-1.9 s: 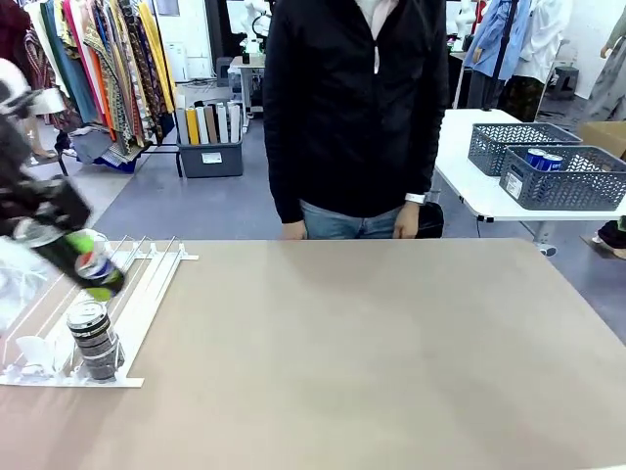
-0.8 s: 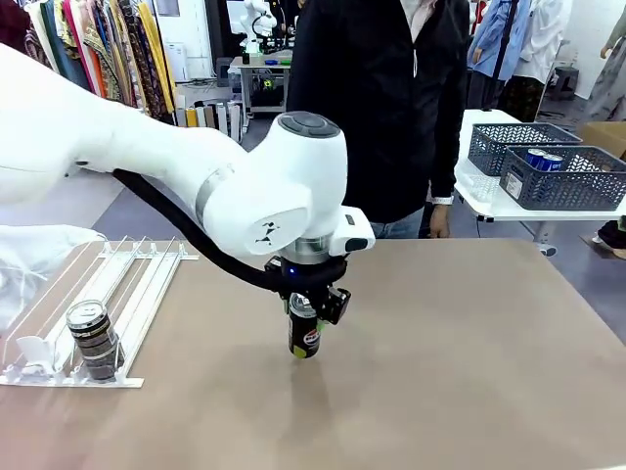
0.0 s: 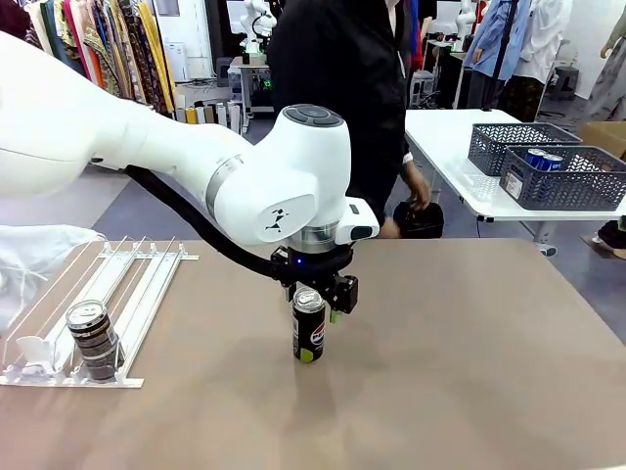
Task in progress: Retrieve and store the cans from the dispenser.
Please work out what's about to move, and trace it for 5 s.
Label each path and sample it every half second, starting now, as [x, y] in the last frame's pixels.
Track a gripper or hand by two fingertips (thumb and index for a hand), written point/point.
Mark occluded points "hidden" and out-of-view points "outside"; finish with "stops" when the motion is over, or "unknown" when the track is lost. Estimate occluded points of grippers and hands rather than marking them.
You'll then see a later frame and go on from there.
gray plastic basket: [523, 149] [523, 149] [531, 136] [558, 107] [530, 207] [499, 277] [511, 297] stops
hand on the left: [400, 236]/[394, 250] [484, 146]/[483, 157] [516, 133]/[514, 143] [519, 101]/[525, 115] [447, 154]/[453, 184] [416, 200]/[414, 234] [389, 215]/[394, 224] [313, 243]/[305, 256] [315, 246]/[307, 258] [329, 226]/[325, 236] [330, 272]/[282, 309]
hand on the right: [411, 201]/[418, 210] [467, 126]/[471, 117] [480, 112]/[486, 117] [499, 89]/[510, 94] [477, 154]/[503, 156] [487, 209]/[502, 208] [468, 217]/[486, 221] [429, 227]/[435, 237] [426, 230]/[433, 240] [415, 237]/[423, 246] [405, 239]/[413, 248]
robot's left gripper: [333, 319]/[295, 298] [334, 306]/[291, 286] [278, 234]/[229, 226] [108, 200]/[78, 230] [19, 203]/[19, 249] [29, 209]/[23, 253] [25, 208]/[20, 253] [59, 237]/[29, 271] [75, 284]/[13, 287] [79, 284]/[18, 287] [114, 307]/[61, 307]

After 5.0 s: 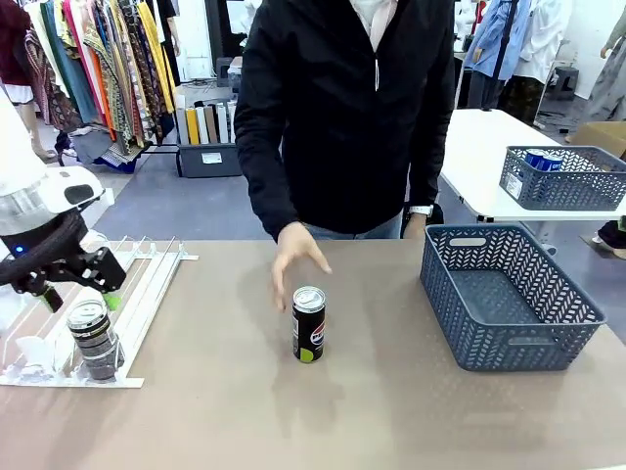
black Pepsi can: [309, 325] [314, 319] [367, 287] [502, 241] [501, 252] [500, 262] stops
black Pepsi can: [96, 341] [96, 341] [96, 341] [96, 340] [94, 337] [92, 334] [69, 299] [40, 258] [143, 273] [243, 294] [297, 328]
hand on the left: [330, 272]/[282, 309] [335, 308]/[317, 322] [386, 266]/[375, 290] [505, 223]/[508, 237] [427, 220]/[425, 230] [350, 218]/[342, 223] [328, 231]/[320, 239] [320, 249]/[312, 260] [312, 249]/[304, 261] [305, 250]/[297, 261] outside
hand on the right: [405, 239]/[413, 248] [404, 237]/[414, 245] [401, 238]/[410, 244] [404, 236]/[413, 241] [415, 234]/[422, 241] [425, 232]/[431, 241] [431, 231]/[437, 240] [436, 230]/[441, 240] [432, 233]/[437, 243] [423, 237]/[429, 246] [403, 241]/[411, 251]
robot's left gripper: [114, 307]/[61, 307] [110, 316]/[55, 316] [118, 334]/[64, 334] [118, 331]/[68, 331] [110, 334]/[74, 334] [108, 328]/[72, 328] [73, 268]/[30, 267] [54, 246]/[8, 247] [95, 252]/[55, 251] [266, 291]/[234, 286] [314, 333]/[286, 319]

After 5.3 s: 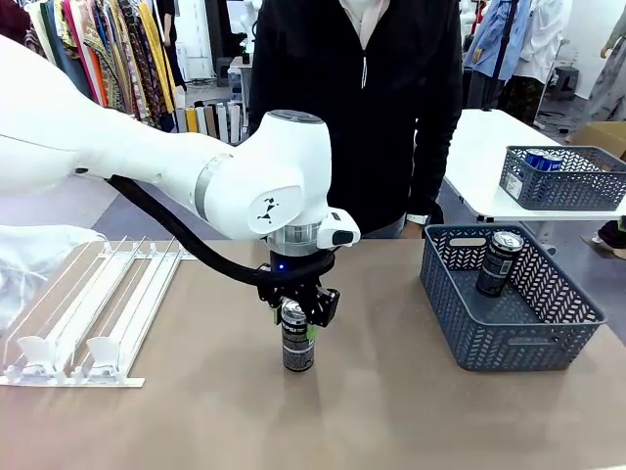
black Pepsi can: [297, 335] [297, 331] [297, 331] [297, 331] [302, 329] [417, 270] [469, 254] [467, 262] stops
hand on the left: outside outside outside outside [318, 293]/[296, 316] [432, 246]/[425, 267] [482, 229]/[487, 249] [436, 198]/[431, 211] [365, 210]/[354, 217] [354, 224]/[345, 233] [403, 227]/[392, 252]
hand on the right: [400, 241]/[409, 251] [398, 242]/[407, 251] [396, 241]/[404, 250] [393, 239]/[402, 248] [396, 236]/[405, 244] [399, 237]/[408, 244] [405, 236]/[414, 244] [419, 235]/[426, 243] [429, 231]/[437, 240] [439, 226]/[447, 234] [482, 225]/[500, 233]
robot's left gripper: [311, 336]/[283, 321] [311, 330]/[280, 314] [315, 307]/[271, 289] [231, 211]/[185, 212] [89, 196]/[70, 234] [59, 214]/[48, 258] [62, 207]/[49, 251] stops

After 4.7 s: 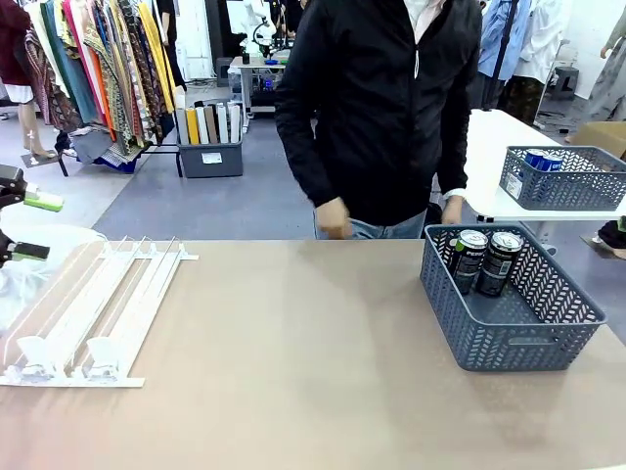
black Pepsi can: [500, 264] [500, 264] [492, 245] [483, 175] [490, 108] [479, 125] [496, 144] [504, 145] stops
black Pepsi can: [467, 262] [467, 262] [463, 245] [467, 178] [488, 114] [481, 130] [500, 150] [509, 150] stops
gray plastic basket: [511, 297] [511, 297] [506, 274] [507, 193] [520, 114] [504, 129] [517, 149] [524, 150] stops
hand on the left: [349, 230]/[341, 239] [438, 225]/[426, 260] [435, 222]/[441, 255] [465, 174]/[472, 188] [513, 109]/[509, 126] [502, 127]/[498, 141] [486, 157]/[483, 169] [404, 198]/[399, 209] [279, 258]/[271, 270] stops
hand on the right: [443, 224]/[451, 232] [509, 225]/[533, 233] [486, 213]/[500, 209] [455, 153]/[466, 147] [457, 96]/[466, 93] [447, 98]/[457, 100] outside [436, 174]/[443, 170] [397, 236]/[407, 238] [396, 237]/[405, 240] [394, 237]/[404, 242]

